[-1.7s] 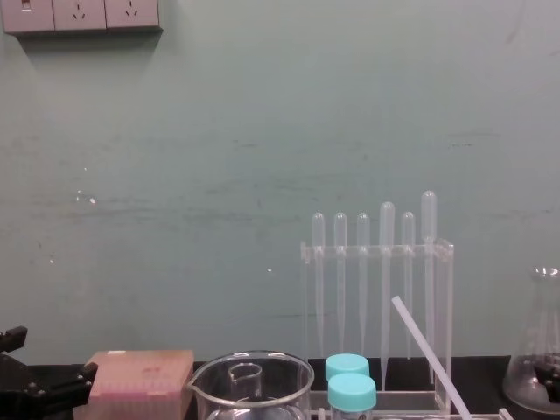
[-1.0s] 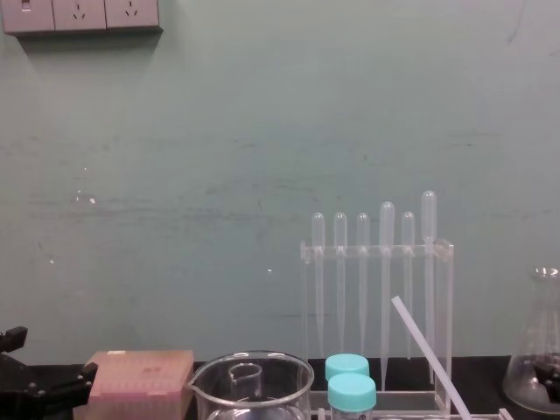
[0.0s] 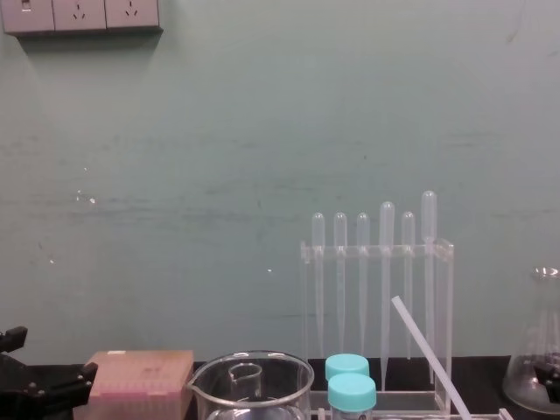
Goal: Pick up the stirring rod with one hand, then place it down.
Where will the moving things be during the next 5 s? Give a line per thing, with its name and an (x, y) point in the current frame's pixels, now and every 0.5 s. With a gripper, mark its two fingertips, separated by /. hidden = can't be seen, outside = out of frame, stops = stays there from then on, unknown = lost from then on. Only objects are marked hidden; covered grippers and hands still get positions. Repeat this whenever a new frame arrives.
white translucent stirring rod: (452, 391) (452, 391) (452, 391) (452, 391) (452, 391) (452, 391) (452, 391) (456, 391) (460, 386) (465, 343) (470, 291)
right black gripper: (536, 370)/(558, 329) (494, 334)/(533, 284) (451, 297)/(506, 239) (419, 311)/(474, 264) (403, 345)/(451, 312) (400, 354)/(445, 325) (404, 350)/(438, 328) (417, 344)/(431, 334) (423, 337)/(431, 331) (430, 289)/(439, 282) (438, 229)/(449, 221)

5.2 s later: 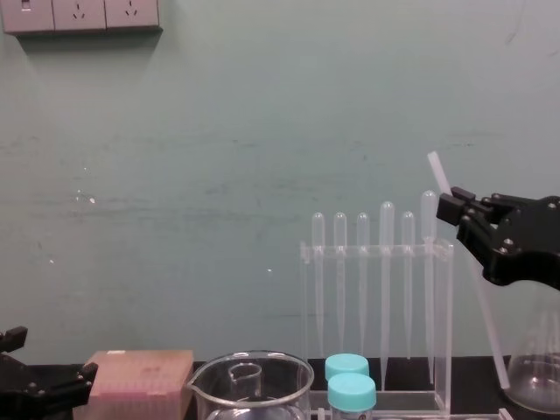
white translucent stirring rod: (473, 270) (491, 268) stops
right black gripper: (441, 206)/(453, 197) (464, 204)/(478, 195) (463, 206)/(477, 197) stops

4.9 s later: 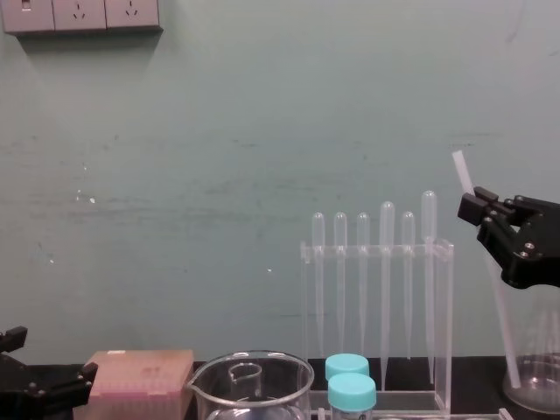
white translucent stirring rod: (490, 269) (481, 278) (472, 287) (466, 302) (462, 327) (452, 358) (454, 371) (456, 383) (457, 391) stops
right black gripper: (462, 205)/(476, 196) (452, 213)/(466, 204) (442, 221)/(455, 211) (436, 234)/(449, 225) (431, 260)/(444, 252) (420, 300)/(430, 293) (412, 305)/(429, 294) (405, 309)/(429, 294) (396, 314)/(433, 293) (408, 279)/(458, 256) (478, 293)/(525, 267)

